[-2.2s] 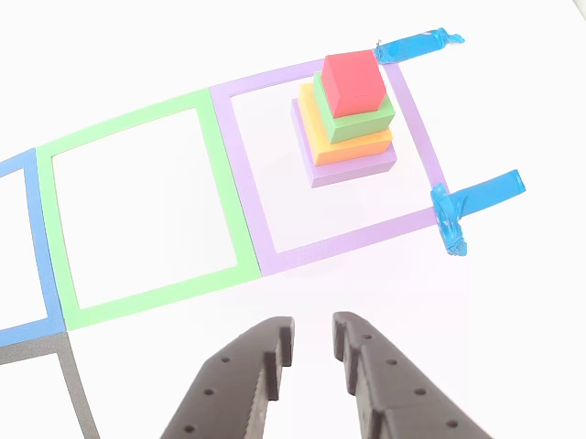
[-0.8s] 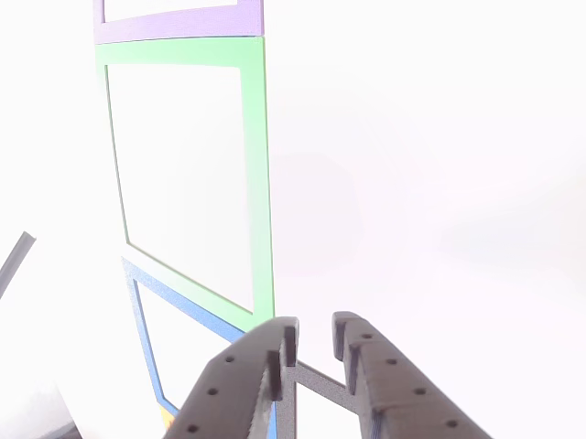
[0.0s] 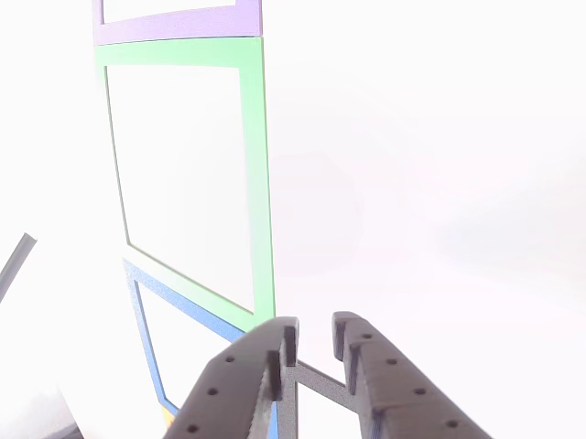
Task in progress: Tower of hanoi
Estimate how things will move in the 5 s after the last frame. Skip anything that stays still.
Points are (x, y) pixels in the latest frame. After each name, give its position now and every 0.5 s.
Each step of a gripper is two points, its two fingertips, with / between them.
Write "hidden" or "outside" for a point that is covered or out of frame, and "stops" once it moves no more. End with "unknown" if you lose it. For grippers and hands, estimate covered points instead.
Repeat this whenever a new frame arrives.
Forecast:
small red cube: hidden hidden (476, 177) (369, 227) (263, 276) (188, 338) (191, 338) (237, 343) (287, 353) (289, 350) (290, 348)
green square block: hidden hidden (479, 203) (374, 252) (268, 302) (202, 366) (207, 373) (249, 380) (295, 390) (303, 390) (321, 381)
black two-finger gripper: (295, 322)/(337, 317) (295, 322)/(337, 317) (295, 322)/(337, 317) (199, 324)/(337, 317) (103, 326)/(337, 317) (42, 338)/(337, 317) (36, 339)/(337, 317) (62, 334)/(337, 317) (94, 327)/(337, 317) (193, 321)/(337, 317) (234, 318)/(337, 317)

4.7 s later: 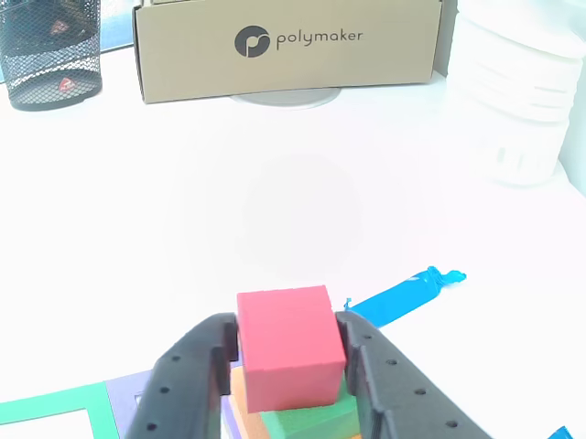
small red cube: (290, 348) (290, 348) (290, 348) (290, 348) (290, 348) (290, 348) (290, 348) (288, 366) (284, 396) (280, 426) (182, 409)
green square block: (307, 390) (330, 375) (343, 301) (367, 247) (413, 248) (481, 240) (554, 231) hidden hidden hidden (514, 295)
black two-finger gripper: (233, 318)/(337, 317) (235, 318)/(338, 317) (235, 318)/(338, 317) (235, 318)/(338, 317) (235, 318)/(338, 317) (235, 318)/(338, 317) (235, 318)/(338, 317) (223, 318)/(338, 317) (203, 318)/(337, 317) (183, 318)/(337, 317) (280, 321)/(337, 317)

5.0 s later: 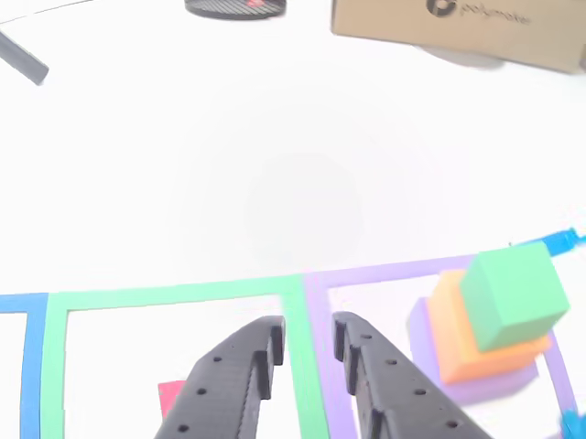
small red cube: (182, 409) (101, 303) (104, 317) (43, 389) hidden hidden hidden hidden hidden hidden (250, 262)
green square block: (514, 295) (273, 181) (237, 210) (198, 273) (197, 358) (202, 331) (252, 339) (264, 335) (272, 326) stops
black two-finger gripper: (280, 321)/(337, 317) (284, 321)/(337, 317) (254, 321)/(337, 317) (116, 325)/(337, 317) (36, 339)/(337, 317) (36, 339)/(337, 317) (63, 335)/(337, 317) (165, 319)/(338, 317) (197, 317)/(340, 317) stops

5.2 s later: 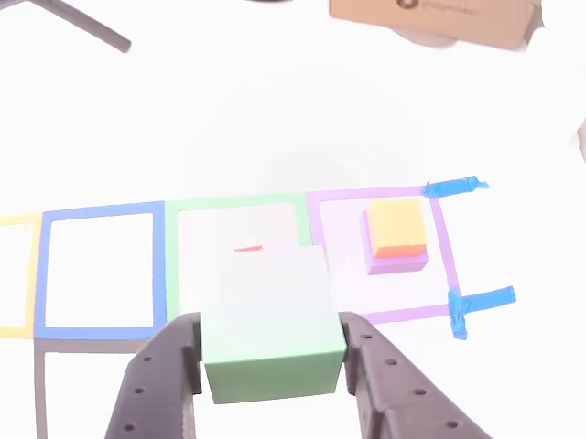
small red cube: (250, 262) (330, 290) (443, 357) (532, 414) (567, 415) hidden hidden hidden (464, 415) (372, 326) (246, 204)
green square block: (272, 326) (272, 326) (272, 326) (272, 326) (272, 326) (272, 325) (272, 325) (270, 330) (189, 367) (121, 320) (82, 233)
black two-finger gripper: (197, 317)/(340, 317) (197, 317)/(340, 317) (197, 317)/(340, 317) (197, 317)/(340, 317) (197, 317)/(340, 317) (197, 317)/(340, 317) (197, 317)/(340, 317) (112, 324)/(338, 317) (205, 322)/(337, 317) (271, 320)/(337, 317) (283, 321)/(337, 317)

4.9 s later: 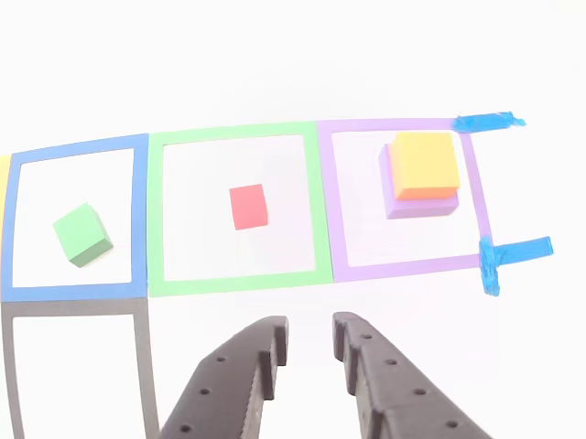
small red cube: (248, 207) (240, 193) (179, 285) (186, 342) (185, 352) (223, 355) (271, 358) (290, 359) stops
green square block: (82, 235) (79, 226) (5, 337) hidden hidden hidden hidden hidden (87, 348) (169, 228) (236, 225)
black two-finger gripper: (284, 321)/(337, 317) (280, 321)/(337, 317) (153, 319)/(337, 317) (100, 326)/(337, 317) (89, 327)/(337, 317) (137, 324)/(337, 317) (197, 320)/(337, 317) (236, 318)/(338, 317) stops

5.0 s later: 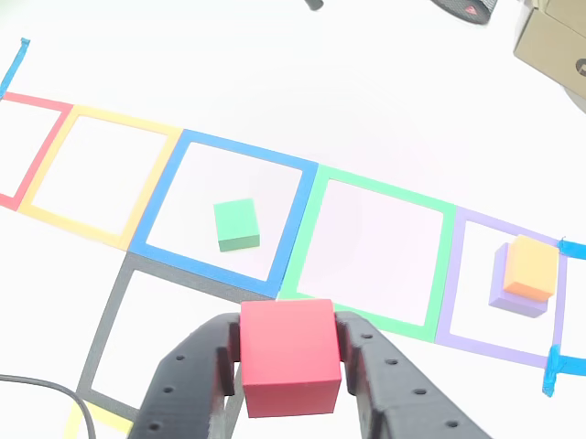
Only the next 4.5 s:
small red cube: (290, 359) (290, 359) (290, 359) (290, 359) (290, 359) (290, 359) (289, 359) (288, 375) (266, 421) (130, 357)
green square block: (236, 225) (250, 284) (283, 385) (285, 418) (277, 397) (285, 390) (288, 378) (286, 392) (265, 426) (137, 361)
black two-finger gripper: (236, 318)/(338, 317) (236, 318)/(338, 317) (236, 318)/(338, 317) (236, 318)/(338, 317) (236, 318)/(338, 317) (236, 318)/(338, 317) (234, 318)/(337, 317) (155, 320)/(337, 317) (234, 319)/(337, 317) (275, 320)/(337, 317)

